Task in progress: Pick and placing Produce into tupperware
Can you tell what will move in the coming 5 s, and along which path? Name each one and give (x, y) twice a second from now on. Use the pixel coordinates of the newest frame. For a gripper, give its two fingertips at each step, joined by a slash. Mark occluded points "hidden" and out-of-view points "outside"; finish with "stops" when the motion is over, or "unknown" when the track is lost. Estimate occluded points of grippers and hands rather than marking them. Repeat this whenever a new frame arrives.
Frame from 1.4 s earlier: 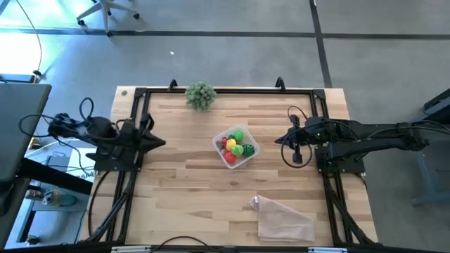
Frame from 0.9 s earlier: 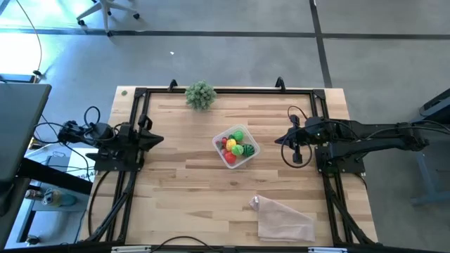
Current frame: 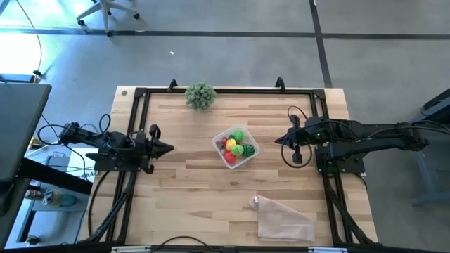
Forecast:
robot's right gripper: (275, 142)/(275, 142) (274, 142)/(274, 142) (269, 132)/(269, 132) (306, 117)/(306, 117) (287, 136)/(287, 136) (279, 146)/(279, 146) stops

